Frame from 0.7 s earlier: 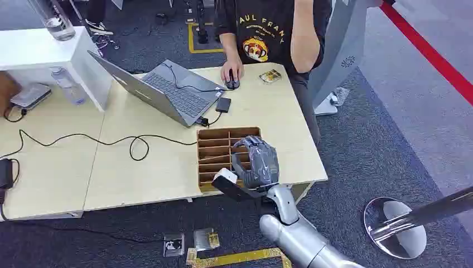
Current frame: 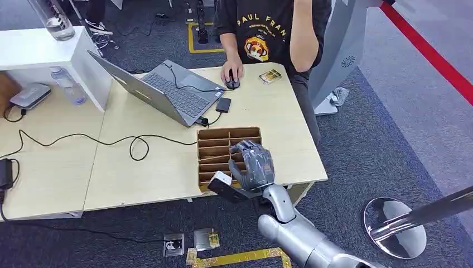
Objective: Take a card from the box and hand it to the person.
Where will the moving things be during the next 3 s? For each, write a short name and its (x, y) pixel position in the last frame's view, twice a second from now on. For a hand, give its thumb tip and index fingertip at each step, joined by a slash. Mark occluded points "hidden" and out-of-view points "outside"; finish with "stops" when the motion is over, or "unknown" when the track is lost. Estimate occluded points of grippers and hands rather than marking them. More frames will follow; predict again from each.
five-fingered robot hand: (231, 160)/(230, 150) (239, 159)/(239, 152) (245, 157)/(244, 151) (248, 154)/(245, 151) (247, 137)/(245, 134) (247, 120)/(245, 116) (247, 110)/(245, 106)

